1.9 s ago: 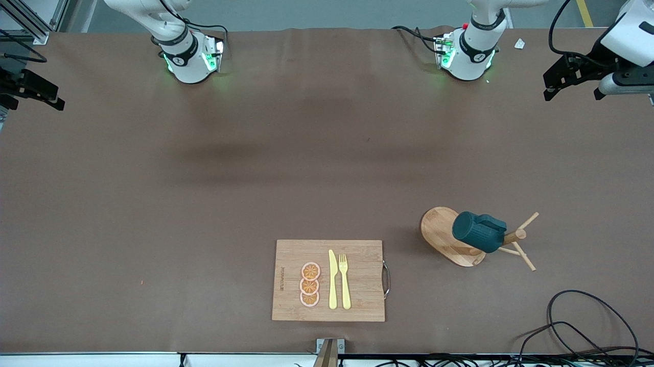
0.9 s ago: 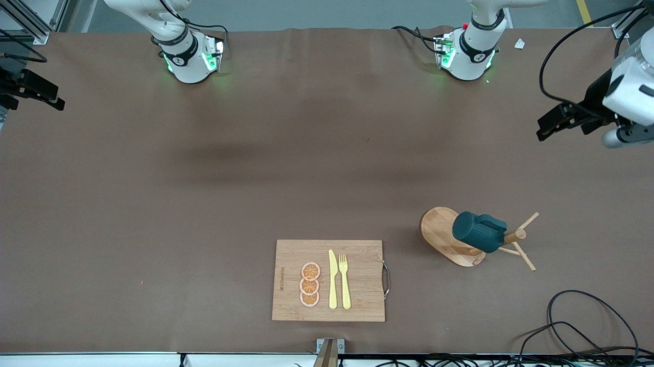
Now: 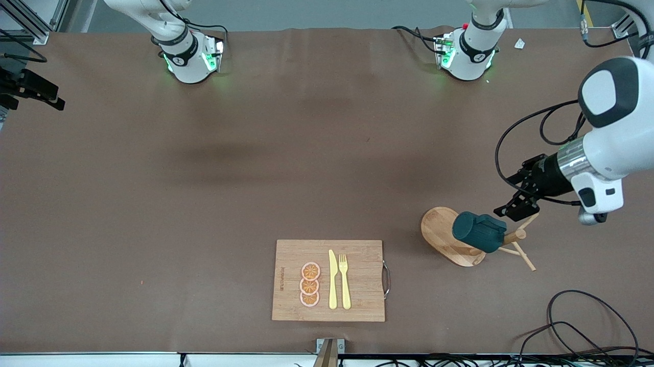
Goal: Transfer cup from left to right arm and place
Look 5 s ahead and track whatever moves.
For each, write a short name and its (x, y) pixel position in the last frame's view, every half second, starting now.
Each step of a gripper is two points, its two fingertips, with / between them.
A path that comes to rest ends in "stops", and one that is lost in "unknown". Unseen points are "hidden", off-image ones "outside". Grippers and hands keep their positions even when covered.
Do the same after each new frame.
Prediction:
dark teal cup: (479, 231) (479, 230) (479, 229) (478, 229) (476, 230) (474, 230) (473, 229) (475, 227) (475, 229) (464, 220) (391, 202)
robot's left gripper: (497, 213)/(507, 184) (487, 231)/(494, 201) (482, 239)/(487, 210) (480, 239)/(484, 214) (480, 239)/(483, 215) (477, 233)/(479, 217) (476, 238)/(479, 212) (474, 243)/(477, 214) (475, 244)/(478, 217) (466, 235)/(471, 207) (383, 201)/(400, 180)

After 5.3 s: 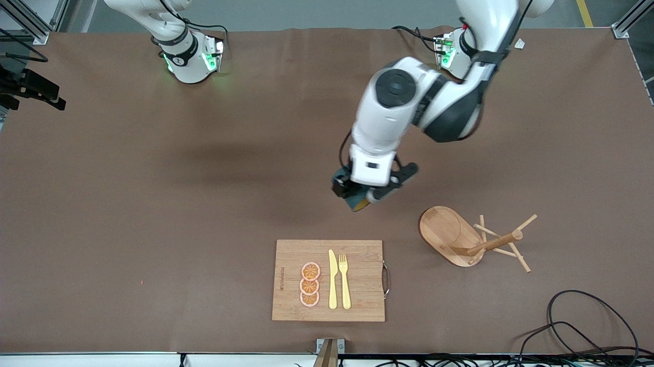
dark teal cup: (353, 193) (319, 195) (299, 193) (292, 193) (290, 187) stops
robot's left gripper: (343, 195)/(365, 179) (299, 193)/(325, 189) (288, 192)/(312, 191) (282, 194)/(305, 196) (276, 181)/(302, 183) (269, 142)/(295, 137) (283, 125)/(313, 112) (359, 156)/(392, 139) (463, 180)/(500, 162) (528, 172)/(572, 161) (556, 134)/(601, 131)
robot's right gripper: (20, 106)/(63, 106) (16, 106)/(60, 106) (17, 107)/(61, 106) (17, 107)/(61, 107) (11, 106)/(56, 106) (18, 120)/(61, 120) (49, 168)/(86, 169) (114, 164)/(146, 178) (205, 157)/(228, 178) (270, 154)/(285, 175) (274, 158)/(288, 180)

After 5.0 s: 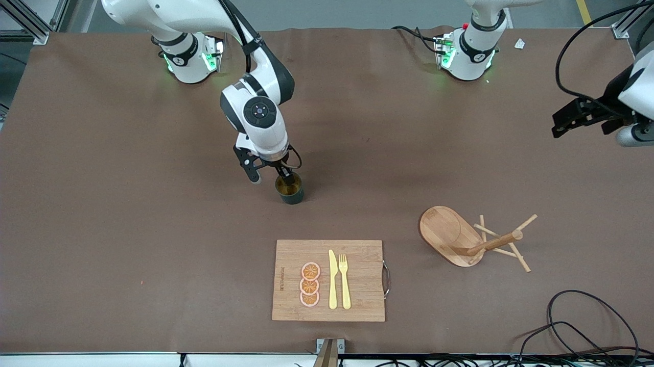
dark teal cup: (290, 187) (283, 186) (276, 185) (253, 185) (195, 188) (169, 189) (154, 190) (149, 191) stops
robot's left gripper: (556, 134)/(601, 131) (556, 120)/(601, 120) (553, 121)/(599, 121) (546, 115)/(592, 116) stops
robot's right gripper: (274, 158)/(288, 180) (279, 169)/(285, 178) (280, 175)/(281, 176) (242, 182)/(243, 182) (174, 188)/(175, 188) (143, 195)/(144, 194) (132, 194)/(133, 193) (130, 193)/(131, 192) (124, 194)/(134, 190) (109, 193)/(136, 183) (91, 173)/(123, 168)

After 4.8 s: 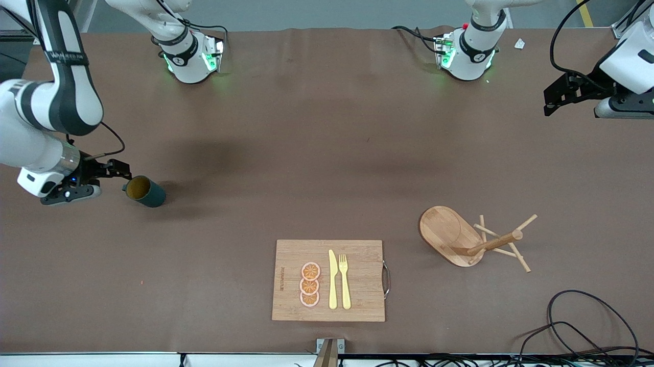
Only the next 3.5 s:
robot's right gripper: (99, 183)/(129, 176) (67, 162)/(103, 159) (34, 151)/(74, 150) (31, 148)/(72, 148) (22, 132)/(64, 133) (15, 121)/(58, 122) (8, 112)/(52, 114) (2, 106)/(47, 108)

